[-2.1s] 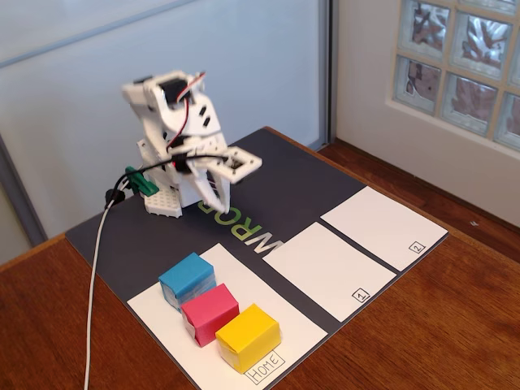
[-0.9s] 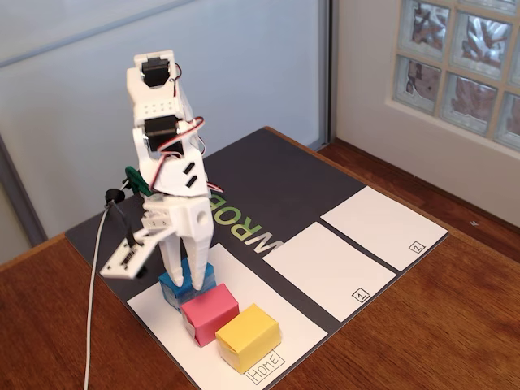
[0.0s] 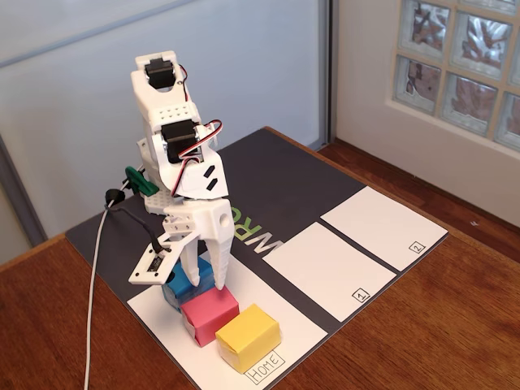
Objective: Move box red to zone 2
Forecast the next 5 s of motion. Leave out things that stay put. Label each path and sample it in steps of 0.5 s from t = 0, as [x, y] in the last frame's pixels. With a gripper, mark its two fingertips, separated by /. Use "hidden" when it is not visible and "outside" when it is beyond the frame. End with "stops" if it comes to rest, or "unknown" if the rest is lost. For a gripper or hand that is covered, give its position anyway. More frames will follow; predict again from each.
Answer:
red box: [210, 314] [210, 314] [210, 314] [210, 314] [210, 314] [210, 314] [210, 314] [212, 316] [213, 318] [222, 297] [237, 259]
white robot gripper: [196, 284]/[219, 288] [234, 202]/[240, 202] [240, 202]/[246, 202] [228, 246]/[233, 248] [195, 273]/[211, 284] [188, 289]/[211, 305] [188, 285]/[223, 308] [192, 294]/[227, 317] [197, 307]/[229, 328] [207, 294]/[238, 308] [220, 263]/[252, 267]

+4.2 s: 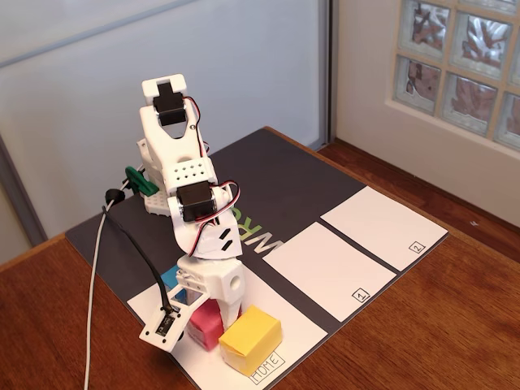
red box: [214, 319] [228, 282] [242, 244] [257, 206] [289, 208] [305, 213] [338, 194] [363, 192] [377, 197] [380, 207] [383, 213]
white robot gripper: [199, 313]/[230, 332] [212, 282]/[244, 291] [226, 251]/[258, 251] [239, 220]/[272, 210] [280, 223]/[303, 207] [298, 227]/[317, 210] [338, 209]/[344, 191] [365, 206]/[366, 188] [379, 211]/[379, 193] [381, 220]/[384, 201] [381, 223]/[387, 202]

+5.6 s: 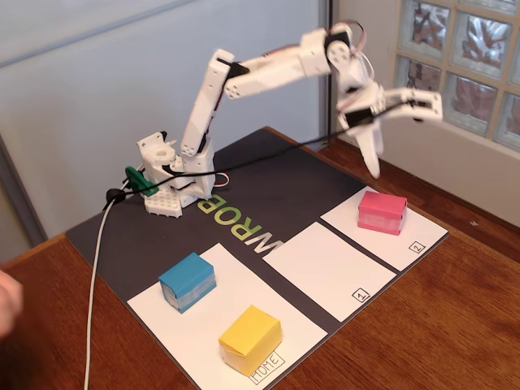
white robot gripper: [376, 177]/[380, 155] [338, 112]/[341, 108] [247, 154]/[251, 150] [237, 191]/[241, 188] [232, 214]/[236, 213] stops

